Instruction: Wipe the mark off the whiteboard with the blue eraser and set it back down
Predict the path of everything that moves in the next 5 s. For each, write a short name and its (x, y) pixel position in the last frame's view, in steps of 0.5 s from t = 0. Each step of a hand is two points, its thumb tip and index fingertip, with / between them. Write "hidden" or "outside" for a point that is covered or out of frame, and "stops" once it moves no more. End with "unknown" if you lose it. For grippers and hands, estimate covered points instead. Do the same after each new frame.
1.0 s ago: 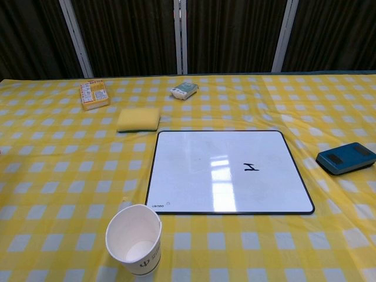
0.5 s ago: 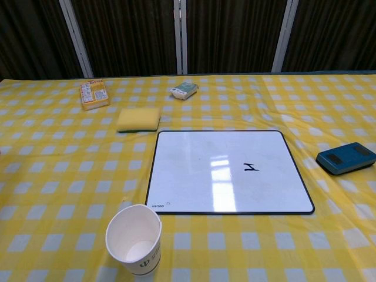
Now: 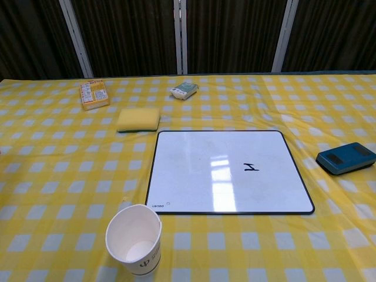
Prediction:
blue eraser: (347, 159) (347, 159) (347, 159) (347, 159) (347, 159) (347, 159) (347, 159) (347, 160) (332, 149) (285, 135) (233, 144)
grey robot hand: outside outside outside (367, 169)/(328, 127) (367, 168)/(325, 129) (358, 169)/(326, 143) (352, 170)/(322, 146) (351, 172)/(327, 151) (334, 161)/(316, 139) (287, 146)/(271, 122) (234, 155)/(220, 130)

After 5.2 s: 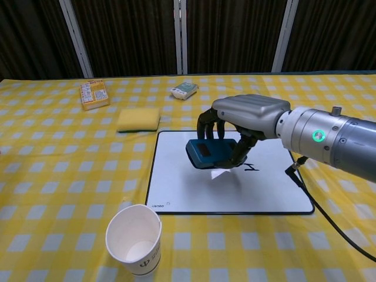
blue eraser: (214, 153) (211, 165) (225, 165) (232, 165) (222, 172) (237, 167) (276, 145) (302, 136) (310, 140) (309, 144) (309, 144)
grey robot hand: (215, 164)/(201, 140) (210, 174)/(197, 152) (223, 174)/(211, 153) (229, 174)/(218, 153) (219, 182)/(207, 160) (233, 177)/(222, 155) (272, 154)/(261, 133) (297, 146)/(286, 125) (313, 149)/(295, 118) (324, 152)/(297, 106) (375, 125)/(355, 75)

